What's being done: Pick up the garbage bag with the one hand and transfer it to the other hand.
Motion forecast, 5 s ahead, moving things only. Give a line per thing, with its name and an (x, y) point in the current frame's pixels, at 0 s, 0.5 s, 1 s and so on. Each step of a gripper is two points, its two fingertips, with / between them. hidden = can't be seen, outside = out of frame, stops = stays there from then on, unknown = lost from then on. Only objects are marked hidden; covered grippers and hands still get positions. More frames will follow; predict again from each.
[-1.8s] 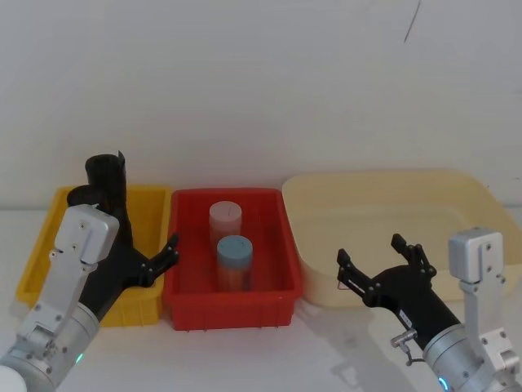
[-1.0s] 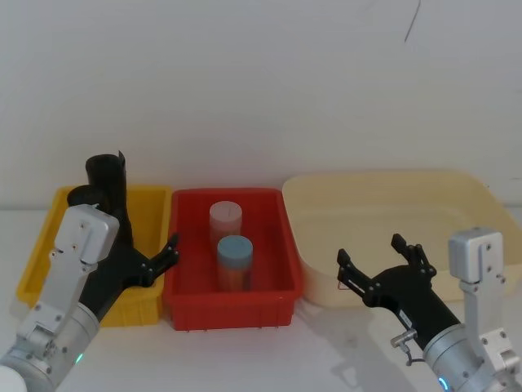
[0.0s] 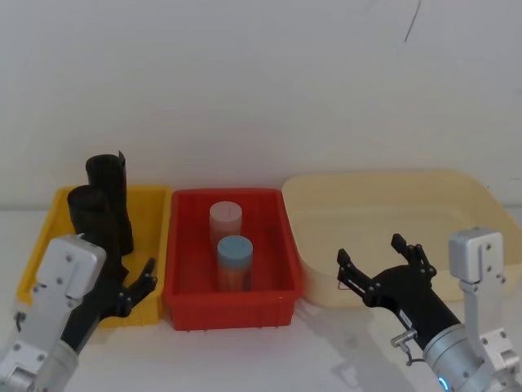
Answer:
black garbage bag roll: (98, 237) (98, 237) (98, 237) (98, 237) (98, 237) (97, 237) (100, 234) (106, 228) (147, 184) (201, 158) (233, 165)
robot's left gripper: (98, 238)/(155, 265) (58, 241)/(120, 261) (49, 235)/(110, 253) (54, 224)/(112, 240) (59, 215)/(115, 231) (68, 208)/(121, 224) (82, 206)/(117, 216) (97, 193)/(124, 203) (138, 151)/(165, 165) (198, 123)/(223, 141) (230, 130)/(254, 149)

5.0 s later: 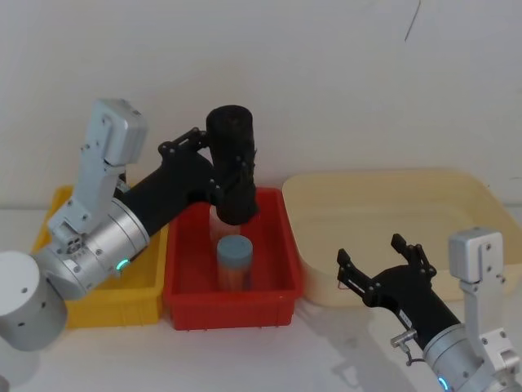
black garbage bag roll: (233, 165) (247, 168) (260, 171) (266, 172) (267, 172) (267, 172) (267, 172) (267, 172) (267, 172) (267, 171) (282, 166)
robot's left gripper: (230, 130)/(254, 149) (252, 136)/(276, 155) (259, 138)/(283, 156) (261, 138)/(285, 156) (262, 138)/(286, 156) (262, 138)/(286, 156) (262, 138)/(286, 156) (262, 138)/(286, 156) (262, 138)/(286, 156) (262, 138)/(286, 157) (252, 131)/(296, 165)
robot's right gripper: (340, 256)/(392, 240) (340, 256)/(392, 239) (330, 251)/(383, 228) (297, 264)/(349, 227) (269, 254)/(320, 213) (253, 238)/(301, 198) (242, 227)/(289, 188) (239, 216)/(285, 179) (244, 202)/(277, 177) (249, 199)/(272, 182) (253, 192)/(276, 176)

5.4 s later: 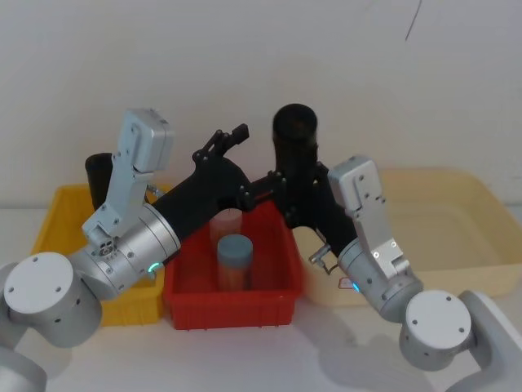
black garbage bag roll: (297, 162) (335, 156) (374, 150) (401, 152) (411, 163) (349, 198) (319, 210) (315, 211) stops
robot's left gripper: (251, 130)/(296, 166) (251, 130)/(296, 166) (251, 130)/(296, 166) (251, 130)/(296, 166) (251, 130)/(296, 166) (251, 130)/(296, 166) (251, 130)/(296, 166) (251, 130)/(296, 166) (227, 133)/(275, 169) (174, 139)/(228, 173) (128, 147)/(186, 179)
robot's right gripper: (272, 175)/(296, 161) (318, 153)/(342, 143) (359, 146)/(384, 138) (397, 153)/(423, 143) (405, 161)/(452, 142) (406, 160)/(454, 138) (404, 156)/(452, 133) (387, 163)/(435, 141) (356, 187)/(403, 161) (318, 216)/(362, 184) (269, 247)/(309, 211)

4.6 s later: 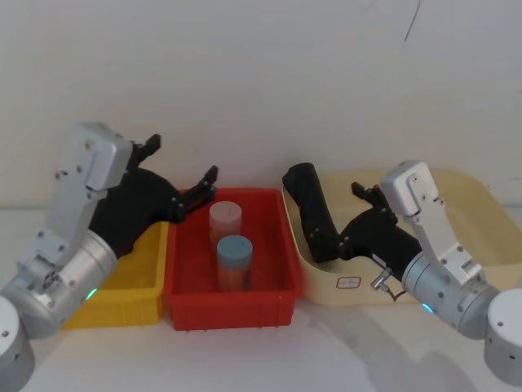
toothpick jar with blue lid: (235, 264) (235, 264) (235, 264) (235, 264) (235, 264) (235, 264) (236, 262) (242, 235) (267, 186) (308, 146) (350, 136)
robot's left gripper: (161, 141)/(216, 174) (124, 148)/(183, 180) (112, 150)/(172, 182) (108, 151)/(169, 182) stops
robot's right gripper: (308, 223)/(351, 190) (260, 251)/(301, 214) (234, 258)/(275, 224) (222, 259)/(263, 228) (213, 261)/(254, 232) (212, 261)/(252, 234) (215, 259)/(245, 238) (220, 237)/(249, 220) (247, 171)/(279, 158) (291, 128)/(325, 118) (337, 117)/(371, 109)

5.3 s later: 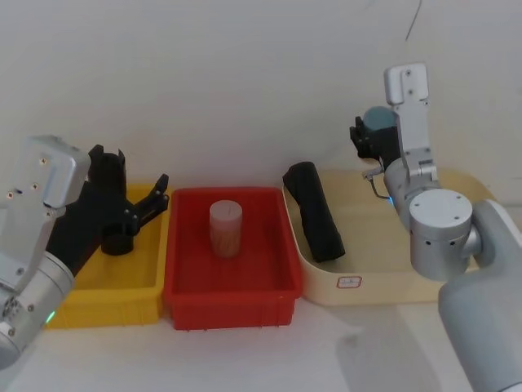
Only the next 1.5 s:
black garbage bag roll: (315, 212) (315, 212) (320, 225) (321, 235)
toothpick jar with blue lid: (374, 136) (384, 160) (377, 198) (372, 217)
robot's right gripper: (361, 123)/(395, 115) (372, 148)/(405, 138) (364, 171)/(408, 156) (356, 167)/(404, 155)

